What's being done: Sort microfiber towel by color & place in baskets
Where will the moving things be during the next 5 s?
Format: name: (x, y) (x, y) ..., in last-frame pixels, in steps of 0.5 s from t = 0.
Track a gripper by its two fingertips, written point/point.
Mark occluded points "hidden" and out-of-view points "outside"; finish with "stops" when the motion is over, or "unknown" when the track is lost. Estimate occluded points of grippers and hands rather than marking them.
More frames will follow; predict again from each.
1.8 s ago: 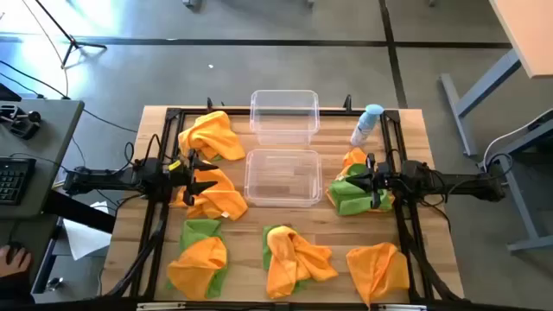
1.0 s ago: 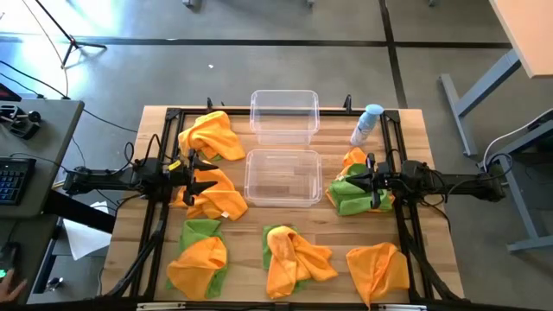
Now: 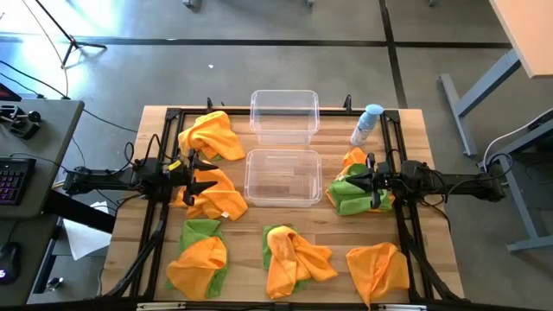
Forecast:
green microfiber towel: (359, 191) (359, 191) (359, 191) (359, 191) (359, 191) (359, 191) (359, 191) (359, 191) (359, 192) (359, 191) (350, 162)
robot's right gripper: (346, 180)/(346, 180) (346, 180)/(346, 180) (346, 180)/(346, 180) (355, 166)/(355, 166) (372, 147)/(372, 147) (380, 171)/(380, 171) (372, 184)/(378, 183) (364, 188)/(371, 181) (367, 193)/(370, 183) (372, 188)/(373, 188) (372, 166)/(372, 166)

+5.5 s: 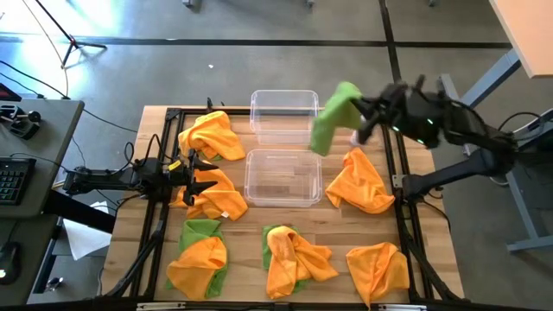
green microfiber towel: (335, 116) (292, 101) (287, 98) (283, 112) (284, 122) (286, 127) stops
robot's left gripper: (219, 169)/(218, 183) (219, 169)/(218, 183) (219, 169)/(218, 182) (219, 169)/(218, 183) (219, 169)/(218, 183) (219, 169)/(218, 183) (219, 169)/(218, 183) (219, 166)/(219, 179) (218, 162)/(218, 174) (216, 151)/(219, 162) (222, 160)/(228, 171)
robot's right gripper: (350, 98)/(350, 98) (301, 65)/(301, 65) (286, 74)/(286, 74) (278, 94)/(278, 94) (285, 112)/(285, 112) (282, 113)/(287, 113) (287, 109)/(293, 107) (301, 124)/(303, 123) (320, 132)/(320, 132) (337, 151)/(337, 151) (352, 168)/(352, 168)

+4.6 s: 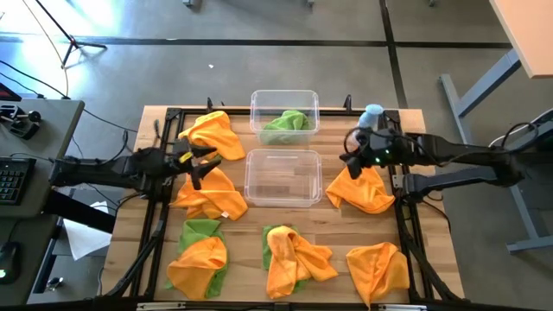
orange microfiber towel with tag: (213, 193) (213, 193) (213, 193) (213, 193) (213, 191) (219, 181) (228, 168) (237, 155) (243, 152) (249, 150) (257, 147)
robot's left gripper: (218, 150)/(222, 161) (218, 164)/(223, 175) (198, 183)/(205, 194) (204, 189)/(207, 201) (204, 187)/(207, 197) (212, 190)/(213, 190) (217, 162)/(217, 162) (234, 131)/(234, 131) (238, 139)/(238, 139) (243, 140)/(243, 140) (248, 107)/(248, 107)
robot's right gripper: (340, 157)/(340, 157) (353, 169)/(353, 169) (353, 165)/(353, 165) (353, 165)/(353, 165) (354, 160)/(354, 160) stops

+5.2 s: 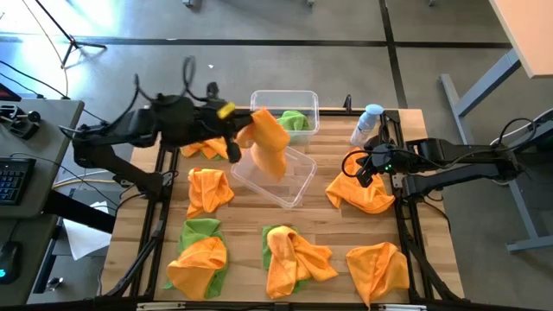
orange microfiber towel with tag: (265, 143) (258, 168) (268, 173) (270, 174) (270, 174) (271, 175) stops
robot's left gripper: (259, 113)/(259, 113) (262, 148)/(262, 148) (270, 159)/(272, 165) (238, 135)/(243, 142) (237, 150)/(242, 156) (238, 167)/(244, 173) (245, 183)/(249, 189) (226, 164)/(231, 171) (216, 166)/(218, 171) (235, 174)/(235, 174) (240, 189)/(240, 189)
robot's right gripper: (357, 161)/(357, 161) (357, 161)/(357, 161) (357, 161)/(357, 161) (357, 161)/(357, 161) (357, 161)/(357, 161) (357, 159)/(357, 159) (352, 157)/(352, 157) (347, 165)/(347, 165) (335, 182)/(335, 182) (321, 186)/(321, 186) (321, 171)/(321, 171)

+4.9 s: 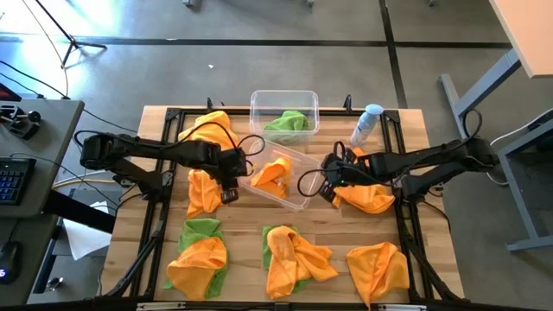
orange microfiber towel: (378, 271) (378, 271) (378, 271) (378, 271) (378, 271) (378, 271) (378, 271) (378, 271) (378, 271) (378, 274) (364, 260)
robot's left gripper: (238, 187)/(238, 187) (245, 196)/(245, 196) (247, 196)/(247, 196) (239, 193)/(239, 193) (221, 190)/(221, 190) (216, 197)/(216, 197) (216, 202)/(216, 202) (219, 206)/(219, 206) stops
robot's right gripper: (321, 173)/(321, 173) (319, 165)/(319, 165) (320, 165)/(320, 165) (322, 167)/(322, 167) (350, 167)/(350, 167) (360, 191)/(360, 191) (365, 218)/(365, 218) (371, 239)/(371, 238) (369, 255)/(371, 248) (372, 257)/(372, 257) (366, 243)/(366, 243)

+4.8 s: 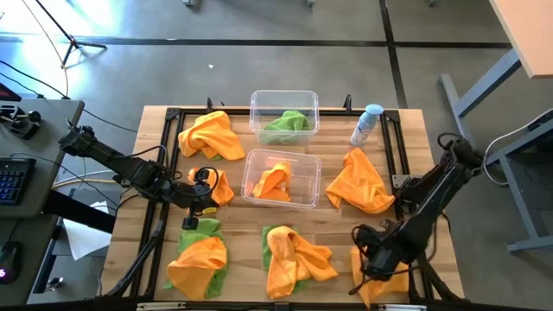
orange microfiber towel: (378, 271) (341, 242) (327, 191) (298, 157) (285, 160) (283, 173) (280, 179) (280, 182) stops
robot's right gripper: (369, 252)/(369, 252) (355, 219)/(355, 219) (341, 159)/(341, 159) (311, 118)/(311, 118) (295, 124)/(295, 124) (286, 141)/(286, 141) (288, 164)/(288, 164) (283, 176)/(283, 176) (280, 178)/(280, 178) (282, 189)/(282, 189) (281, 192)/(281, 192)

